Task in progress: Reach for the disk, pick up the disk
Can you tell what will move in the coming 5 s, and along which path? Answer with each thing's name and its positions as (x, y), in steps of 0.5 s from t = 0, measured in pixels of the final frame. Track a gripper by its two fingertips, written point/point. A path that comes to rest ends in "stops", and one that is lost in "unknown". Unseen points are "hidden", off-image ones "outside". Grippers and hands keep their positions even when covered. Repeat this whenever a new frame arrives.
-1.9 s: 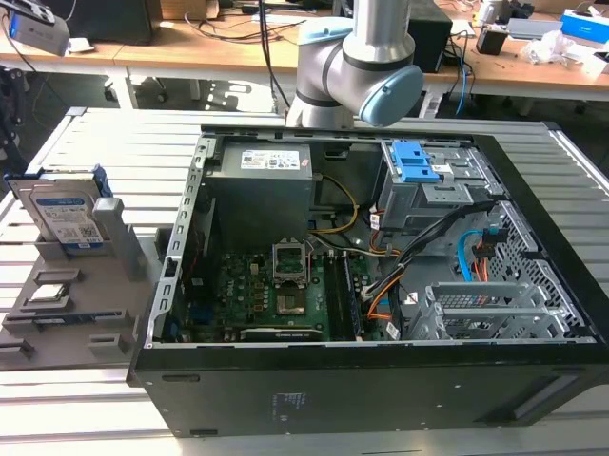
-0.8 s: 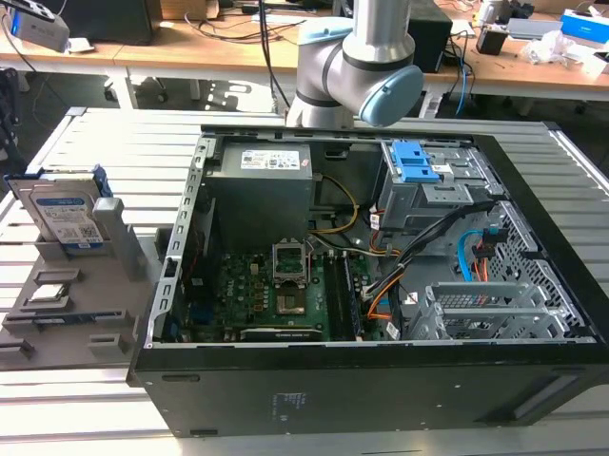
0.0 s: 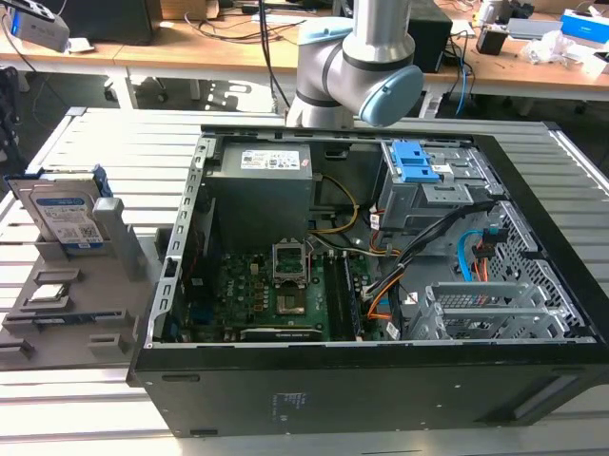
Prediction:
gripper: (12, 159)/(11, 161) (17, 150)/(5, 168) (19, 148)/(3, 169) (27, 137)/(12, 157) (30, 136)/(16, 156) (32, 142)/(19, 161) (36, 149)/(23, 168) (39, 153)/(26, 173) (41, 156)/(28, 176) (41, 152)/(29, 171) (42, 152)/(30, 171)

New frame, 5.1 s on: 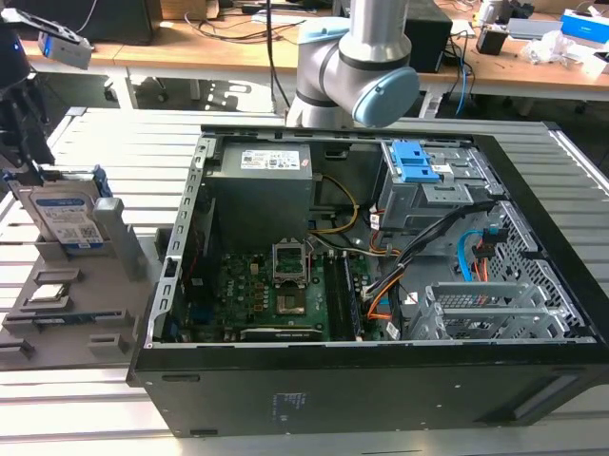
gripper: (42, 154)/(30, 173) (45, 163)/(33, 182) (48, 168)/(37, 188) (50, 172)/(39, 191) (51, 174)/(40, 193) (49, 177)/(38, 197) stops

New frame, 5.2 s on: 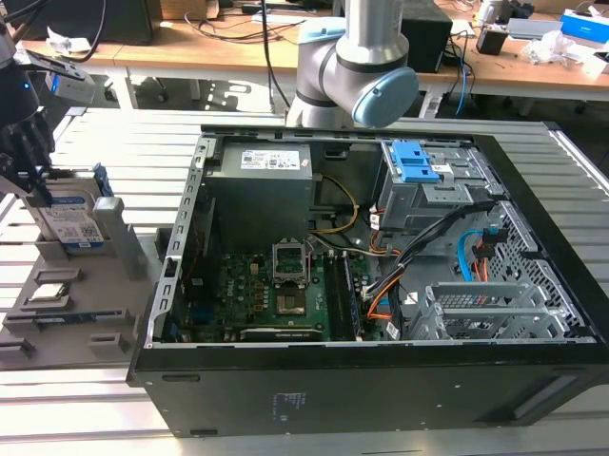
hard disk in blue caddy: (67, 214) (67, 214) (67, 213) (66, 208) (64, 204) (62, 199) (60, 193) (58, 186) (55, 179) (53, 172) (51, 166)
gripper: (48, 182)/(40, 195) (48, 182)/(40, 195) (47, 180)/(39, 194) (44, 176)/(36, 189) (41, 170)/(33, 184) (39, 166)/(31, 179) (35, 157)/(26, 170) (31, 148)/(21, 162) (27, 142)/(18, 155) (24, 135)/(14, 148) (21, 128)/(11, 141)

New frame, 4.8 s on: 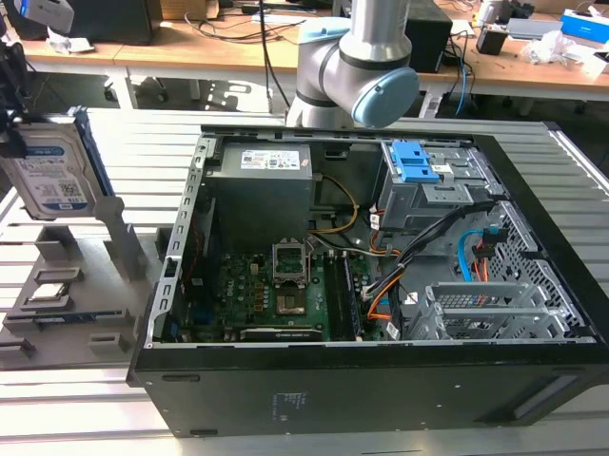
hard disk in blue caddy: (51, 168) (50, 162) (47, 156) (45, 149) (42, 142) (39, 136) (37, 129) (34, 121) (32, 113) (28, 104) (23, 89)
gripper: (22, 131)/(12, 144) (18, 123)/(8, 136) (15, 117)/(5, 129) (11, 109)/(1, 122) (7, 100)/outside (3, 92)/outside outside outside outside outside outside

